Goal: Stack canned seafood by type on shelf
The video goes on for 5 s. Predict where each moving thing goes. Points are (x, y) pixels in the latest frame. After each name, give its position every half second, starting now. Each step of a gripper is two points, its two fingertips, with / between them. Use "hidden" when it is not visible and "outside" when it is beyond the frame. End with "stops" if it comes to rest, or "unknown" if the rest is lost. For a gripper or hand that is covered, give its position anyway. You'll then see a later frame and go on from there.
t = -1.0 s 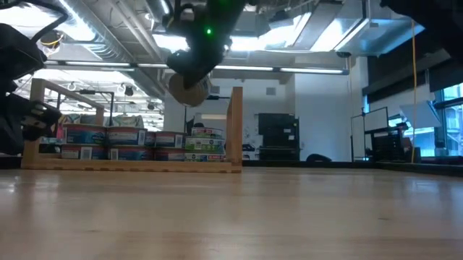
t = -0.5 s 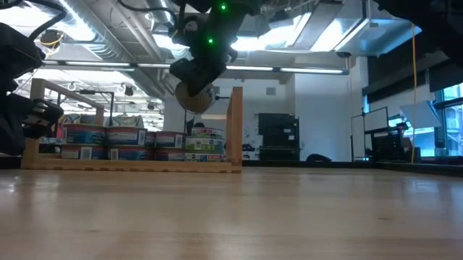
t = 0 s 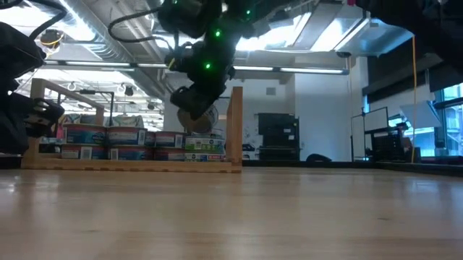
green-labeled tuna can: (198, 116) (203, 125) (204, 128) stops
robot's left gripper: (16, 150)/(16, 150) (18, 149)/(17, 149) (18, 149)/(17, 149) (18, 148)/(18, 148) (18, 148)/(18, 148) (29, 146)/(29, 146) (37, 147)/(36, 147) (74, 136)/(74, 136) (90, 137)/(90, 137) (105, 109)/(105, 109) (90, 57)/(90, 57)
robot's right gripper: (196, 118)/(201, 111) (201, 126)/(207, 117) (199, 131)/(208, 118) (198, 133)/(208, 120) (179, 111)/(190, 101) (163, 87)/(163, 88) (183, 89)/(183, 89) (267, 79)/(267, 80) (345, 74)/(344, 74) (368, 91)/(367, 91) (374, 77)/(374, 77)

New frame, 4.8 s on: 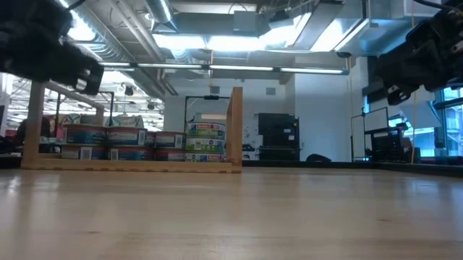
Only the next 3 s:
robot's left gripper: (96, 69)/(96, 69) (111, 63)/(111, 63) (120, 65)/(120, 65) stops

